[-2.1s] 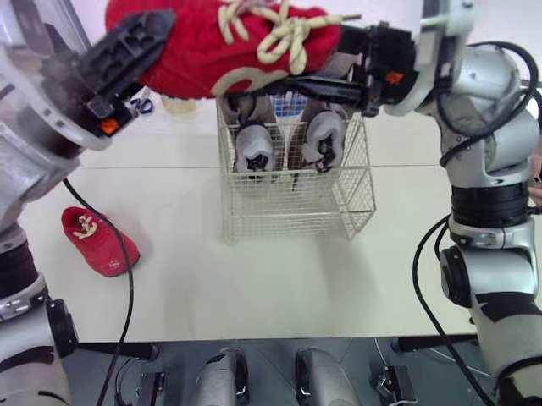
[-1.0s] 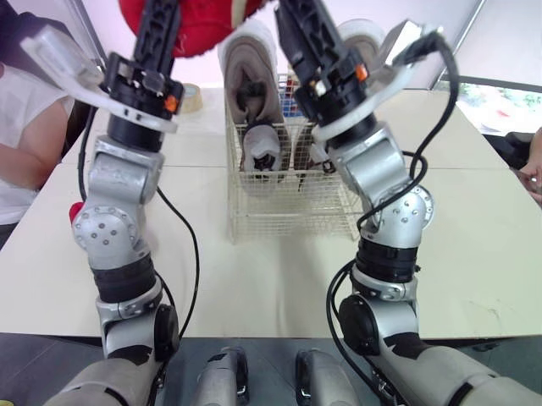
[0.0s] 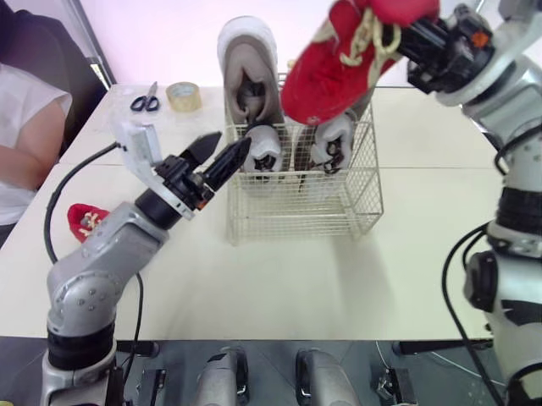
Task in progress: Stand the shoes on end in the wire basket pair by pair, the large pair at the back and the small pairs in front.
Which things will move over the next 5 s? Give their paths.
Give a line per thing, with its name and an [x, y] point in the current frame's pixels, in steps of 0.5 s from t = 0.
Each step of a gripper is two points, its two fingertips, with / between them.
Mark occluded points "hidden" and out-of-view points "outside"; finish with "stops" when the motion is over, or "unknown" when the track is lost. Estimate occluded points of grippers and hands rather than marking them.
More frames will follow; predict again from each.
red shoe with cream laces: [351, 51] [366, 126] [360, 169] [351, 181] [346, 188] [348, 187] stops
red shoe with cream laces: [103, 239] [103, 239] [103, 239] [103, 239] [103, 239] [103, 239] [103, 239] [101, 239] [95, 241] [148, 170] [211, 104]
left gripper: [222, 132]/[252, 138] [213, 166]/[243, 174] [204, 161]/[232, 166] [198, 160]/[225, 164] [159, 163]/[185, 166] [73, 172]/[94, 174] [7, 211]/[24, 220] [42, 227]/[68, 234] [59, 226]/[76, 230] [119, 143]/[134, 143] [185, 67]/[202, 65]
right gripper: [379, 13]/[373, 30] [381, 102]/[377, 115] [371, 144]/[367, 159] [364, 150]/[362, 178] [348, 150]/[350, 190] [320, 139]/[329, 192] [299, 142]/[311, 200] [302, 152]/[310, 208] [305, 153]/[310, 208] [327, 137]/[326, 186] [348, 121]/[343, 163]

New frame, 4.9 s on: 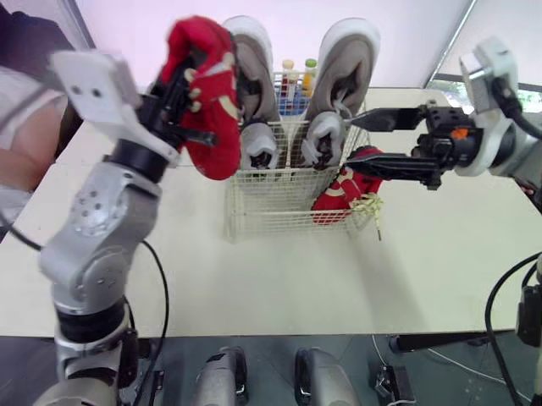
red shoe with cream laces: [203, 97] [240, 133] [251, 154] [253, 155] [271, 146] [264, 154] [265, 156] [266, 162] [258, 179] [227, 179] [237, 180]
left gripper: [177, 59]/[194, 56] [218, 100]/[233, 100] [230, 124]/[243, 127] [232, 125]/[244, 128] [247, 118]/[263, 119] [241, 127]/[255, 131] [243, 129]/[257, 136] [245, 136]/[258, 145] [224, 154]/[250, 171] [167, 158]/[198, 174] [185, 158]/[211, 178]
right gripper: [348, 122]/[343, 163] [348, 118]/[342, 160] [347, 116]/[339, 157] [345, 115]/[336, 154] [344, 113]/[335, 152] [343, 112]/[335, 152] [343, 112]/[334, 150] [343, 111]/[333, 149] [344, 109]/[334, 148] [347, 158]/[343, 192] [351, 162]/[346, 194]

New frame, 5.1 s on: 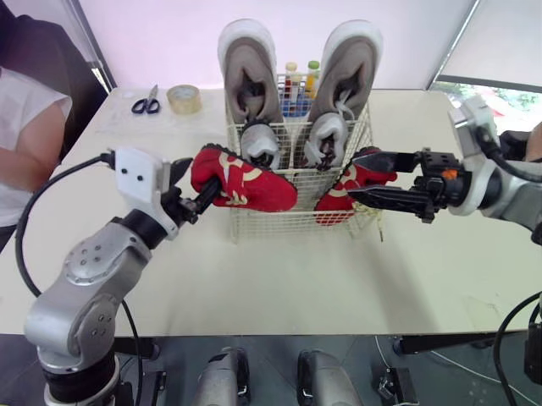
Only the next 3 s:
red shoe with cream laces: [241, 180] [241, 187] [250, 167] [257, 173] [255, 188] stops
left gripper: [193, 158]/[218, 179] [200, 154]/[215, 169] [225, 127]/[234, 146] [249, 134]/[252, 155] [244, 157]/[258, 198] [208, 171]/[239, 215] [168, 242]/[199, 265]
right gripper: [351, 160]/[346, 192] [352, 154]/[344, 185] [351, 145]/[342, 177] [351, 142]/[341, 174] [353, 142]/[342, 173] [350, 146]/[340, 177] [367, 213]/[360, 243]

